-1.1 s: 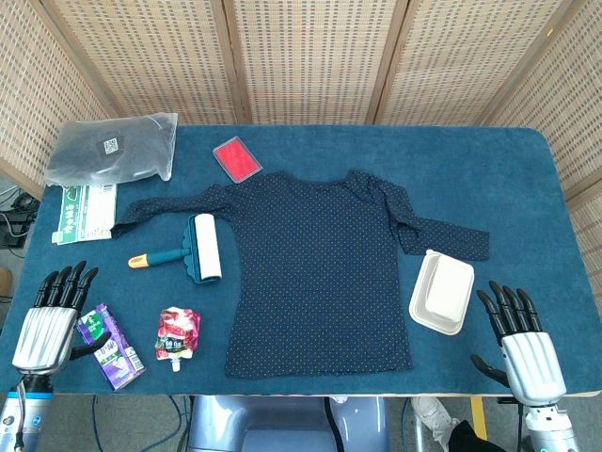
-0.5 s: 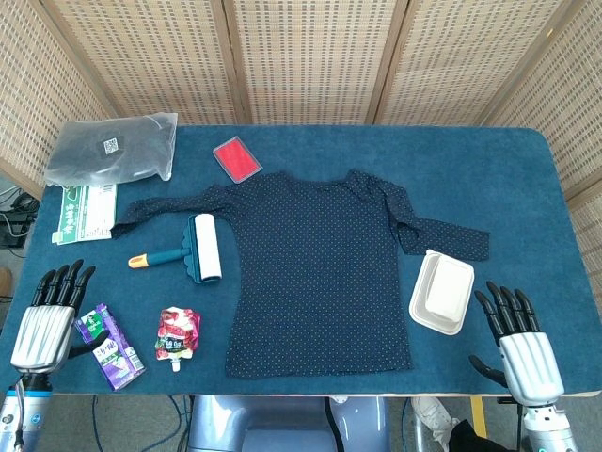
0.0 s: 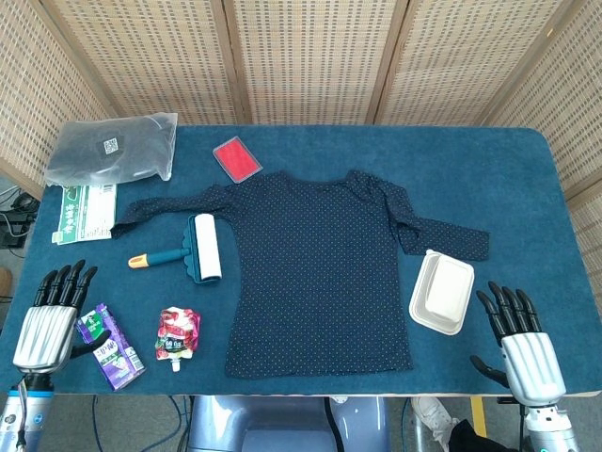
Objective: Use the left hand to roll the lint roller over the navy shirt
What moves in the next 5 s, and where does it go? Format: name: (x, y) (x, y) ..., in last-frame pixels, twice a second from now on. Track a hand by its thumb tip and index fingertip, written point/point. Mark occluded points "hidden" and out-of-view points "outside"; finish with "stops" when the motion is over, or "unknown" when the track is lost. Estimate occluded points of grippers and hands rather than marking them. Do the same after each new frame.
teal lint roller: (192, 250) (192, 250) (192, 250) (192, 250) (192, 250) (193, 249) (194, 248) (200, 236) (214, 234) (230, 238) (243, 242)
left robot hand: (110, 331)/(96, 267) (115, 303)/(100, 239) (130, 276)/(123, 230) (146, 263)/(143, 232) (160, 264)/(158, 237) (166, 265)/(165, 242) (169, 263)/(167, 247) (175, 251)/(172, 234) (185, 244)/(186, 228) (202, 247)/(206, 232) (215, 249)/(223, 235)
right robot hand: (471, 356)/(477, 291) (473, 355)/(479, 289) (473, 354)/(479, 289) (474, 353)/(480, 288) (475, 352)/(481, 287) (475, 351)/(482, 287) (476, 351)/(483, 286) (478, 350)/(486, 284) (482, 348)/(491, 283) (485, 346)/(496, 281) (488, 345)/(498, 280)

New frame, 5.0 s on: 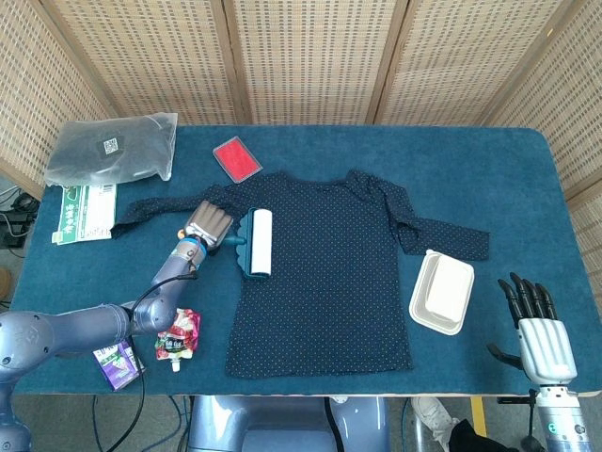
teal lint roller: (244, 242) (271, 246) (290, 250) (261, 248) (232, 247) (257, 249) (287, 251) (280, 253) (242, 250) (215, 249) (209, 252)
left robot hand: (216, 250)/(224, 235) (248, 253)/(256, 239) (269, 257)/(277, 243) (240, 255)/(248, 241) (209, 254)/(217, 240) (235, 256)/(242, 242) (267, 258)/(273, 244) (259, 260)/(265, 246) (217, 258)/(223, 244) (188, 259)/(192, 241) (184, 265)/(199, 212)
right robot hand: (488, 345)/(499, 280) (486, 346)/(496, 281) (485, 347)/(494, 282) (479, 350)/(487, 285) (474, 353)/(479, 288) (477, 351)/(485, 286) (480, 350)/(489, 284) (479, 351)/(487, 286) (472, 355)/(478, 290) stops

